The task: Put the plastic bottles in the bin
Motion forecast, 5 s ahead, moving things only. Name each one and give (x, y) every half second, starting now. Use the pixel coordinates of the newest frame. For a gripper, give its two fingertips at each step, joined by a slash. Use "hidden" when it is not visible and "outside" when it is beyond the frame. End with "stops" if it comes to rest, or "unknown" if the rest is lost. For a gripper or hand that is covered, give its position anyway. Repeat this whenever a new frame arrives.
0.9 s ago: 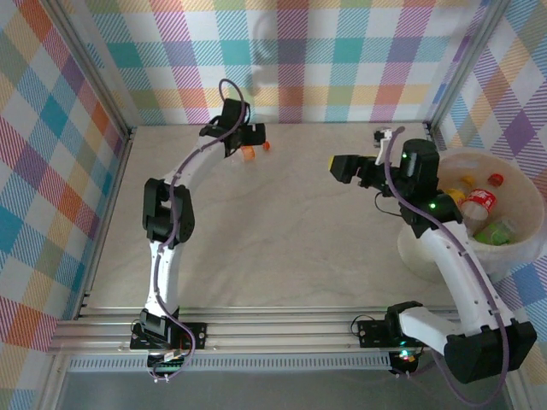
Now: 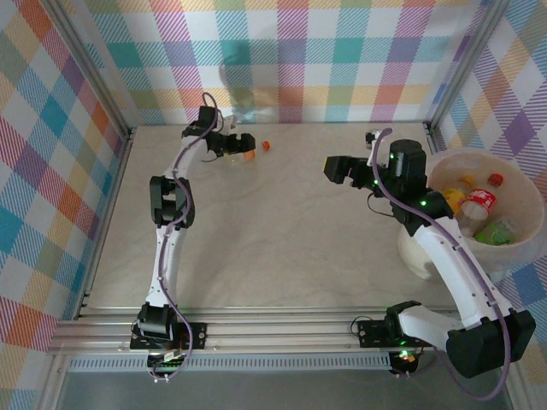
clear bottle with orange label and cap: (249, 153) (247, 155) (252, 164) (262, 165) (279, 169) (291, 175) (298, 174) (301, 174) (307, 173) (340, 161) (434, 149)
robot's left gripper: (234, 150)/(253, 146) (241, 157)/(254, 155) (247, 167)/(257, 165) (255, 166)/(265, 165) (276, 174)/(286, 176) (287, 178)/(297, 184) (295, 177)/(305, 185) (298, 175)/(309, 184) (295, 171)/(317, 187) (295, 172)/(317, 194) (293, 173)/(316, 195)
robot's right gripper: (326, 161)/(351, 162) (327, 161)/(353, 162) (329, 164)/(355, 165) (325, 164)/(349, 166) (314, 160)/(333, 165) (301, 159)/(315, 163) (294, 165)/(303, 167) (294, 167)/(302, 169) (297, 167)/(305, 168) (328, 151)/(342, 149) (427, 135)/(449, 139)

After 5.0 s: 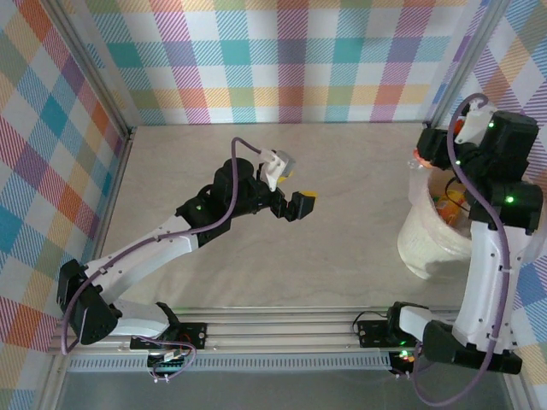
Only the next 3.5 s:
clear bottle with orange label and cap: (434, 149) (449, 175) (457, 183) stops
robot's left gripper: (293, 173)/(316, 195) (293, 179)/(316, 198) (294, 177)/(318, 195) (295, 178)/(320, 195) (273, 174)/(302, 186) (208, 174)/(245, 172) (137, 218)/(168, 202) (146, 219)/(175, 207)
robot's right gripper: (426, 135)/(447, 138) (451, 164)/(473, 172) (454, 168)/(479, 179) (453, 157)/(489, 174) (396, 144)/(430, 150) (334, 170)/(359, 165) (338, 205)/(365, 200) (351, 201)/(379, 199)

